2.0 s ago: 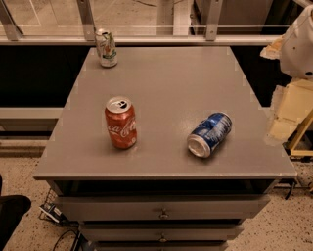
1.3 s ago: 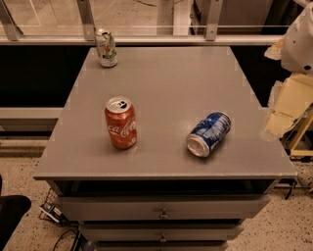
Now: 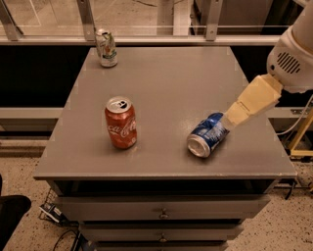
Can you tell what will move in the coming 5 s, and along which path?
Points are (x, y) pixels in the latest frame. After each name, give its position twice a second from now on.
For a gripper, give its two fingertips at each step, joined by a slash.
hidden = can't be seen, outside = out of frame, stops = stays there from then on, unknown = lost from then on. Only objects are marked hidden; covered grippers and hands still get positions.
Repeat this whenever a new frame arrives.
robot gripper: (225, 125)/(286, 79) (221, 117)/(293, 87) (218, 109)/(300, 94) (213, 100)/(302, 100) (205, 90)/(294, 102) (190, 91)/(277, 107) (183, 86)/(268, 108) (182, 85)/(264, 110) (190, 92)/(272, 125) (202, 101)/(285, 144) (202, 103)/(284, 149)

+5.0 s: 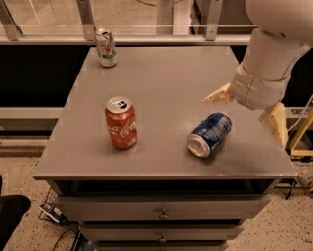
blue Pepsi can: (209, 134) (209, 134) (209, 134) (209, 134) (209, 134) (209, 134) (208, 134) (209, 133) (225, 122) (250, 106) (280, 84)
robot gripper: (202, 103)/(284, 149) (193, 104)/(272, 150) (187, 108)/(263, 154) (180, 114)/(252, 156) (176, 121)/(237, 153) (182, 126)/(228, 150) (188, 132)/(219, 147) (189, 131)/(219, 146) (205, 120)/(236, 136) (230, 104)/(260, 122) (259, 82)/(284, 101)

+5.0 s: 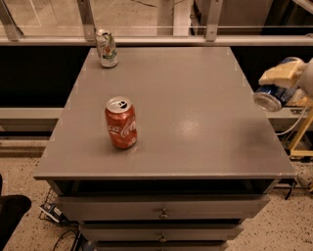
blue Pepsi can: (280, 84) (294, 67) (290, 61) (278, 62) (270, 65) (265, 68) (262, 73) (264, 83) (268, 96) (267, 110) (264, 118)
robot gripper: (259, 82)/(284, 101) (277, 64)/(295, 85) (275, 60)/(292, 78) (264, 64)/(280, 76) (257, 69)/(271, 75) (252, 74)/(264, 76) (248, 80)/(260, 77) (253, 96)/(263, 85) (256, 113)/(268, 95) (254, 128)/(267, 110) (251, 136)/(263, 118)

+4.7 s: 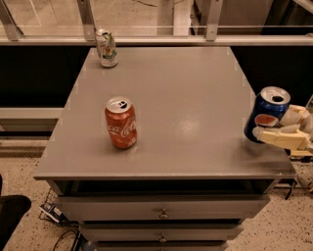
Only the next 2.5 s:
blue Pepsi can: (267, 115) (262, 120) (257, 125) (255, 128) (253, 128) (252, 129)
robot gripper: (254, 132)/(267, 115) (249, 138)/(262, 119) (245, 143)/(257, 124) (243, 145)/(255, 126) (242, 145)/(254, 126) (240, 146)/(252, 126)

